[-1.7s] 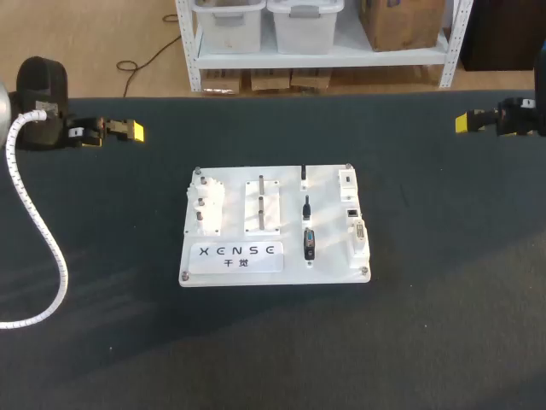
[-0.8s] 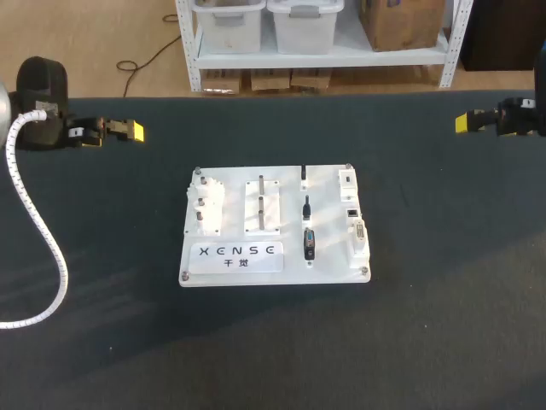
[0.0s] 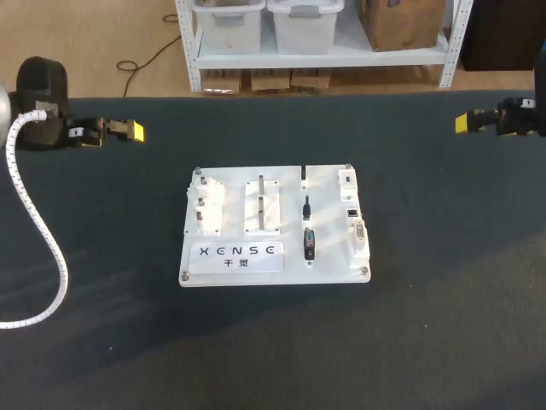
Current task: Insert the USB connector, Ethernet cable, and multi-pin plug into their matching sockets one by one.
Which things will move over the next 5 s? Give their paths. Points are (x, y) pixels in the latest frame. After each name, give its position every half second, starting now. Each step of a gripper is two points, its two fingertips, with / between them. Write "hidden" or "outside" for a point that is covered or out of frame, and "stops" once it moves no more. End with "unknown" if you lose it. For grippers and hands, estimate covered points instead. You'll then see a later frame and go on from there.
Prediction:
robot's left gripper: (100, 141)/(139, 136) (121, 126)/(157, 133) (166, 135)/(184, 161) (206, 144)/(205, 183) (227, 150)/(223, 185) (235, 159)/(231, 195) (231, 163)/(230, 199) stops
robot's right gripper: (459, 127)/(496, 130) (459, 127)/(496, 130) (459, 127)/(496, 130) (459, 127)/(496, 130) (459, 127)/(496, 130) (459, 127)/(496, 130) (459, 127)/(496, 130) (459, 127)/(496, 130) (459, 127)/(496, 130) (458, 127)/(496, 130) (362, 118)/(405, 120)

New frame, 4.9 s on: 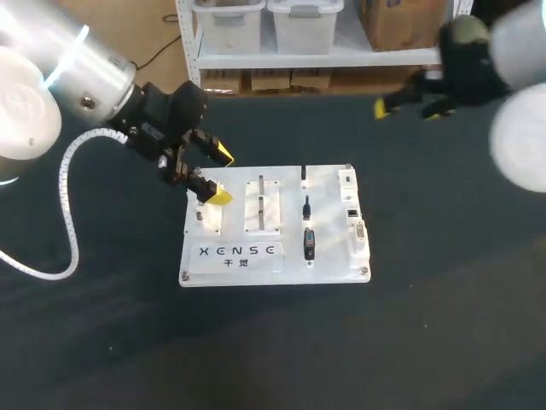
small black USB connector: (304, 173) (304, 173) (304, 173) (304, 173) (304, 173) (304, 173) (304, 173) (304, 173) (304, 173) (309, 167) (317, 159)
robot's right gripper: (384, 114)/(425, 116) (306, 147)/(354, 149) (290, 165)/(339, 161) (291, 165)/(340, 162) (291, 166)/(340, 163) (284, 177)/(332, 174) (282, 177)/(329, 175) (291, 174)/(313, 173) (295, 173)/(312, 172) (301, 169)/(306, 169) (315, 158)/(319, 157)

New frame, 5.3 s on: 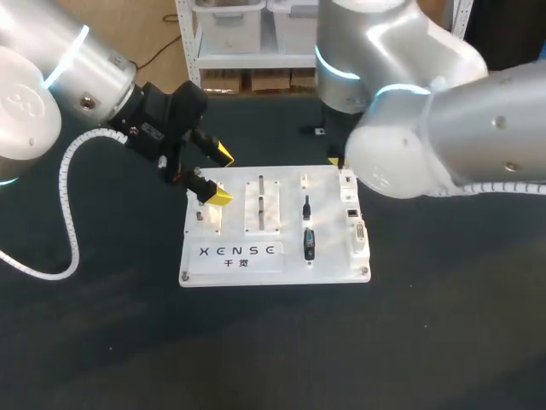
small black USB connector: (340, 162) (351, 167) (349, 170) (350, 173) (350, 174) (349, 173) hidden hidden hidden hidden hidden
black Ethernet plug: (306, 208) (306, 208) (306, 208) (307, 208) (307, 208) (306, 208) (307, 208) (307, 208) (311, 207) (332, 204) (352, 201)
robot's right gripper: (338, 162)/(343, 162) (349, 167)/(353, 167) (348, 170)/(352, 170) (348, 172)/(353, 172) (351, 176)/(356, 176) (331, 164)/(351, 163) (292, 186)/(343, 183) (295, 207)/(327, 206) (304, 207)/(311, 207) (325, 194)/(332, 194) (353, 200)/(360, 200)

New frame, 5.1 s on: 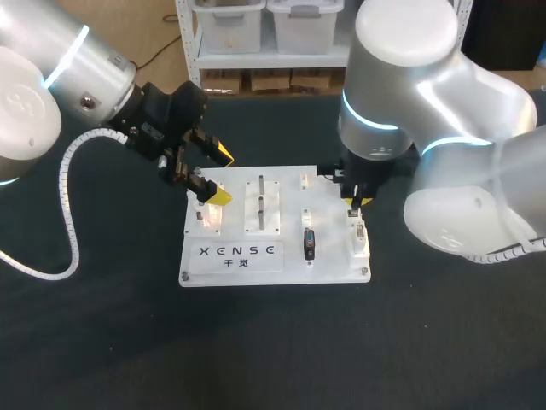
black multi-pin plug: (309, 244) (309, 244) (309, 244) (309, 244) (309, 244) (309, 244) (310, 242) (313, 232) (320, 224) (344, 221) (357, 221)
robot's right gripper: (354, 201)/(361, 201) (351, 202)/(359, 202) (352, 207)/(359, 207) (345, 200)/(357, 200) (299, 199)/(349, 196) (282, 232)/(337, 230) (296, 246)/(322, 245) (305, 241)/(314, 240) (317, 222)/(327, 222) (346, 218)/(356, 218) (353, 219)/(363, 219)

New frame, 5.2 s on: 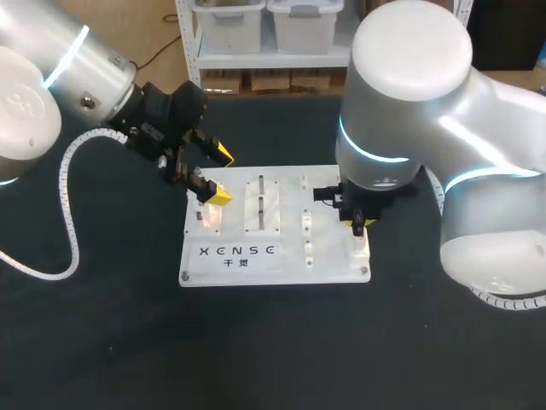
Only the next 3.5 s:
robot's right gripper: (354, 222)/(364, 221) (357, 225)/(367, 225) (357, 225)/(368, 225) (357, 223)/(367, 222) (357, 224)/(367, 224) (358, 227)/(368, 226) (360, 234)/(370, 234) (358, 234)/(368, 234)

